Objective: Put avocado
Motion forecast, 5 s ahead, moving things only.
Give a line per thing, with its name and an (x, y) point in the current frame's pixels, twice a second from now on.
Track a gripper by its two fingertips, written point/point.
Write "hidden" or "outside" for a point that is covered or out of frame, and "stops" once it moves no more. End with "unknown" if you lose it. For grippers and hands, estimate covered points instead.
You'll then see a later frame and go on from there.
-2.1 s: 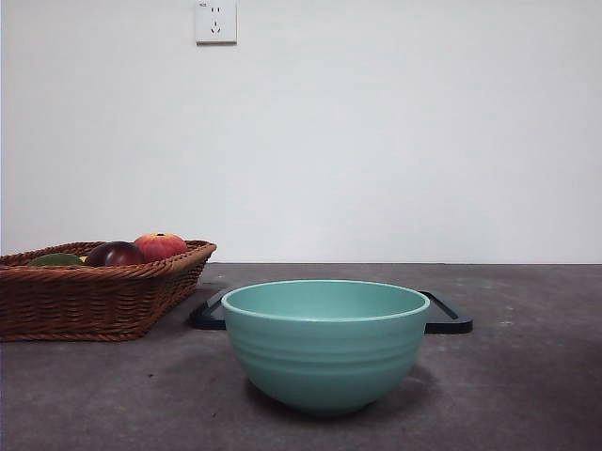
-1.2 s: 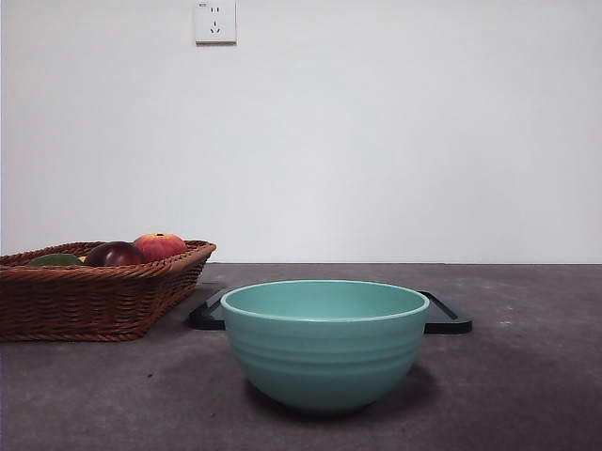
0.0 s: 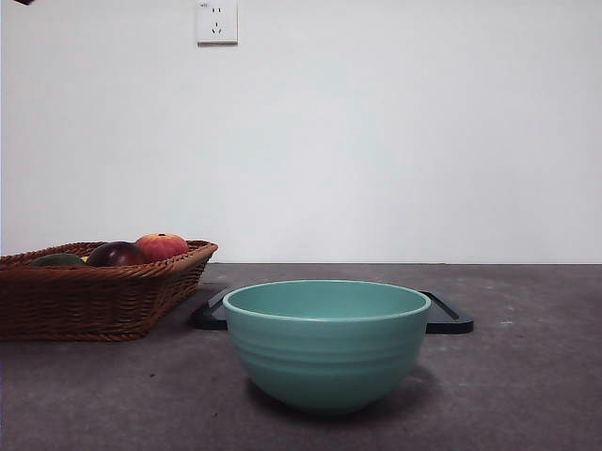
green avocado: (56, 275) (56, 275) (56, 275) (56, 275) (56, 275) (59, 257) (118, 188) (211, 94) (290, 217) (321, 308) (325, 334)
left gripper: outside outside outside (7, 233)/(105, 217) (17, 301)/(108, 291) (32, 290)/(99, 288) (102, 225)/(156, 218) (201, 148)/(258, 125) (276, 265)/(342, 259) (293, 343)/(361, 353) (289, 334)/(400, 337)

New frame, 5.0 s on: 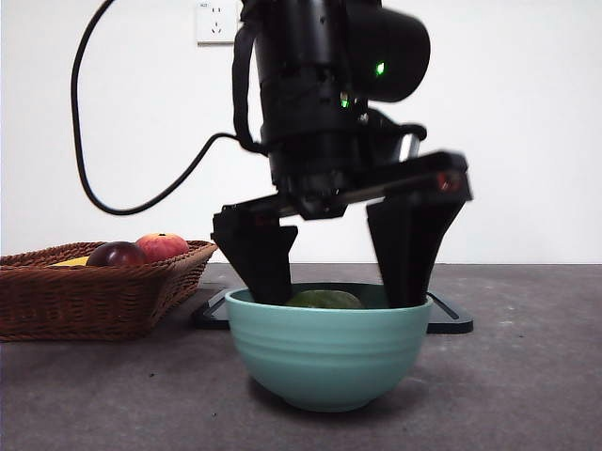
green avocado: (325, 334) (332, 336) (332, 336) (332, 336) (332, 336) (332, 336) (333, 317) (337, 274) (331, 270) (328, 278) (327, 279)
teal bowl: (328, 343) (328, 345) (328, 345) (328, 345) (328, 345) (328, 345) (330, 324) (334, 278) (330, 272) (327, 280) (326, 282)
left gripper: (290, 344)/(400, 350) (281, 114)/(395, 55) outside outside outside outside outside outside outside outside outside
right gripper: outside outside outside outside (422, 112)/(515, 183) (393, 298)/(481, 320) (399, 314)/(422, 314) (393, 271)/(404, 271) (380, 264)/(387, 264) (397, 189)/(458, 191) (438, 67)/(527, 66)

